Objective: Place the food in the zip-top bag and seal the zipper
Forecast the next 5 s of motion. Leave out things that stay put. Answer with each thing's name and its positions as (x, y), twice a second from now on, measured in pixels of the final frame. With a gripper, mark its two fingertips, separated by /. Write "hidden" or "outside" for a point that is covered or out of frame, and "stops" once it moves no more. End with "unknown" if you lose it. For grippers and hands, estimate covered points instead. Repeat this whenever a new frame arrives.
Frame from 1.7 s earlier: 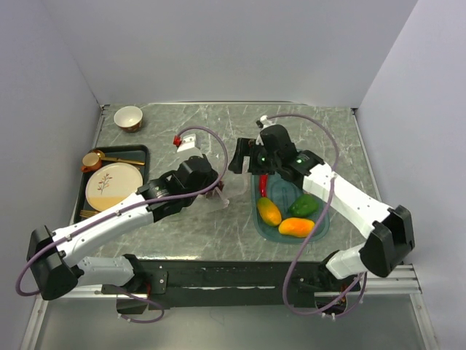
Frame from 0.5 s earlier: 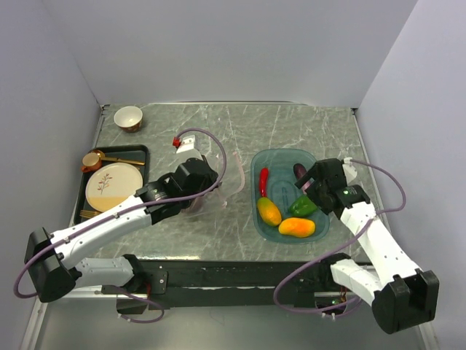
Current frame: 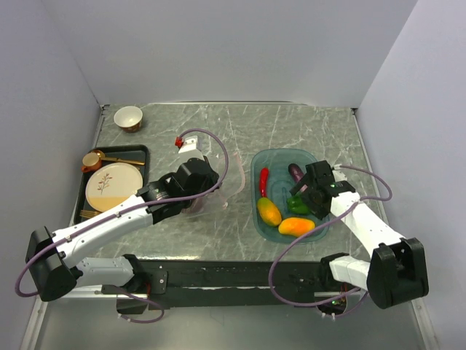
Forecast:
green bell pepper: (301, 204) (299, 201) (298, 195) (297, 194) (297, 193) (293, 192) (287, 189) (278, 178) (267, 174) (248, 173) (237, 178)
purple eggplant: (301, 179) (299, 177) (295, 175) (294, 175) (294, 175) (292, 176) (291, 178) stops
robot's right gripper: (295, 195)/(312, 211) (294, 193)/(310, 207) (290, 189)/(305, 200) (289, 183)/(308, 197) (290, 183)/(309, 196) (290, 183)/(304, 192) (283, 183)/(298, 190) (276, 172)/(290, 178) (265, 168)/(279, 173) (242, 170)/(255, 171) (230, 168)/(244, 169)

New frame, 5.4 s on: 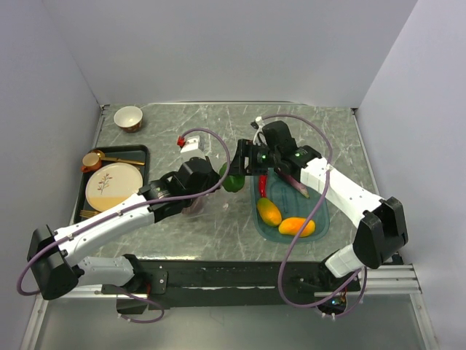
green bell pepper: (232, 177) (206, 194) (205, 193) (205, 192) (205, 192) (205, 192) (205, 192) (205, 192) (208, 192) stops
purple eggplant: (292, 181) (292, 181) (292, 181) (292, 181) (291, 180) (285, 176) (281, 172) (273, 170) (255, 169) (250, 182) (239, 179)
robot's right gripper: (228, 172)/(242, 173) (231, 170)/(249, 172) (273, 161)/(294, 168) (283, 179)/(305, 181) (279, 180)/(300, 182) (282, 179)/(291, 180) (279, 176)/(288, 177) (271, 172)/(280, 173) (253, 177)/(260, 175) (250, 191)/(258, 188) (238, 186)/(246, 183)

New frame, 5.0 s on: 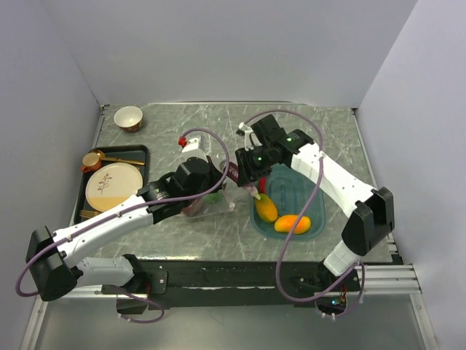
green bell pepper: (211, 193) (211, 194) (210, 194) (206, 191) (202, 189) (202, 192) stops
purple eggplant: (240, 179) (233, 179) (227, 179) (220, 179) stops
robot's left gripper: (224, 176)/(224, 176) (224, 177)/(224, 177) (220, 174)/(220, 174) (215, 173)/(215, 173) (198, 162)/(198, 162) (205, 168)/(205, 168) stops
robot's right gripper: (239, 185)/(247, 182) (231, 185)/(239, 182) (224, 181)/(234, 179) (230, 168)/(246, 165) (269, 160)/(292, 163) (265, 188)/(286, 192) (259, 200)/(278, 202) (259, 206)/(275, 208) (256, 207)/(272, 209) stops

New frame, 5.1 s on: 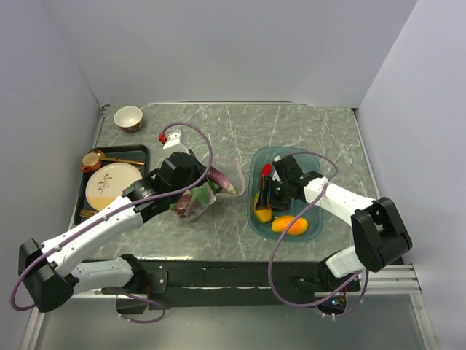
green bell pepper: (202, 193) (202, 193) (203, 195) (204, 195) (204, 195) (204, 194) (200, 193) (192, 191) (197, 193) stops
purple eggplant: (219, 179) (219, 179) (220, 179) (221, 180) (220, 180) (218, 181) (214, 183) (206, 184) hidden hidden hidden
yellow-green papaya: (263, 206) (266, 193) (257, 171) (241, 178) (233, 183) (226, 182) (218, 181) (211, 181) (216, 182) stops
robot's left gripper: (206, 169)/(206, 169) (206, 169)/(206, 169) (209, 170)/(209, 170) (214, 171)/(214, 171) (215, 171)/(215, 171) (215, 171)/(215, 171) (210, 167)/(210, 167) (196, 161)/(196, 161) (207, 167)/(207, 167) stops
robot's right gripper: (257, 208)/(271, 210) (260, 196)/(274, 198) (253, 170)/(266, 172) (237, 180)/(248, 181) (229, 184)/(241, 184) (224, 182)/(237, 182) (231, 175)/(252, 174) (267, 168)/(291, 173) (277, 192)/(299, 200) (278, 203)/(299, 214) (277, 213)/(298, 225)

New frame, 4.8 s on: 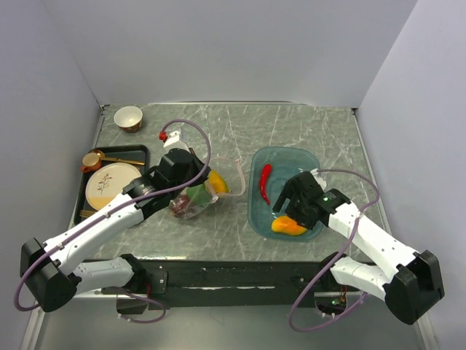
yellow-green papaya: (217, 183) (217, 183) (218, 183) (217, 183) (217, 183) (217, 183) (219, 185) (218, 185) (217, 186) (215, 183) (213, 173)
orange mango: (290, 225) (288, 222) (286, 220) (284, 220) (285, 219) (283, 219) (269, 186) (249, 181) (234, 188) (225, 179) (226, 169)
robot's left gripper: (209, 168)/(209, 168) (209, 169)/(209, 169) (209, 169)/(209, 169) (208, 169)/(208, 169) (208, 169)/(208, 169) (208, 169)/(208, 169) (211, 171)/(211, 171) (214, 174)/(214, 174) (215, 172)/(215, 172) (215, 171)/(215, 171) (200, 160)/(200, 160)
robot's right gripper: (276, 210)/(297, 222) (278, 217)/(299, 229) (274, 200)/(295, 209) (276, 204)/(298, 211) (274, 213)/(296, 220) (277, 212)/(291, 217) (266, 176)/(279, 181) (240, 166)/(253, 170) (226, 184)/(239, 186) (215, 175)/(228, 176) (221, 170)/(242, 170)

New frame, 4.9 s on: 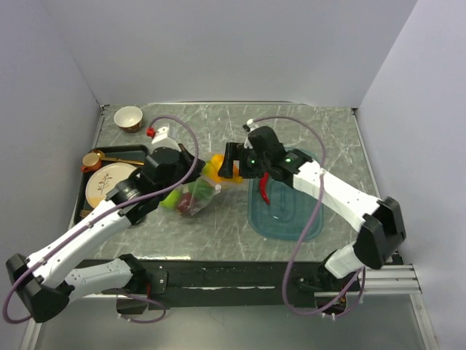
green bell pepper: (201, 190) (195, 190) (189, 190) (187, 190) (184, 197) (174, 212) (177, 206) stops
yellow-green papaya: (214, 173) (209, 175) (204, 178) (202, 178) (197, 179) (186, 182) (197, 189) stops
orange mango: (226, 168) (222, 171) (217, 174) (214, 174) (198, 180) (164, 198) (176, 198) stops
clear zip-top bag: (202, 184) (199, 184) (196, 184) (194, 184) (191, 183) (184, 182) (193, 186) stops
dark red grapes: (186, 203) (181, 204) (175, 204) (173, 204) (177, 206) (183, 211) stops
light green fruit: (170, 198) (167, 197) (164, 197) (164, 197) (165, 203) (167, 217) (166, 209) stops
robot's left gripper: (203, 162)/(203, 162) (182, 160)/(182, 160) (188, 163)/(188, 163) (189, 163)/(189, 163) (187, 160)/(187, 160) (162, 153)/(162, 153) (187, 167)/(187, 167) (194, 169)/(194, 169) stops
robot's right gripper: (219, 173)/(240, 173) (235, 164)/(256, 165) (229, 175)/(240, 176) (231, 183)/(233, 183) (221, 153)/(221, 153) (212, 150)/(212, 150) (218, 177)/(225, 177) (245, 169)/(265, 171) (266, 186)/(278, 188) (261, 188)/(271, 190) (264, 191)/(266, 191)

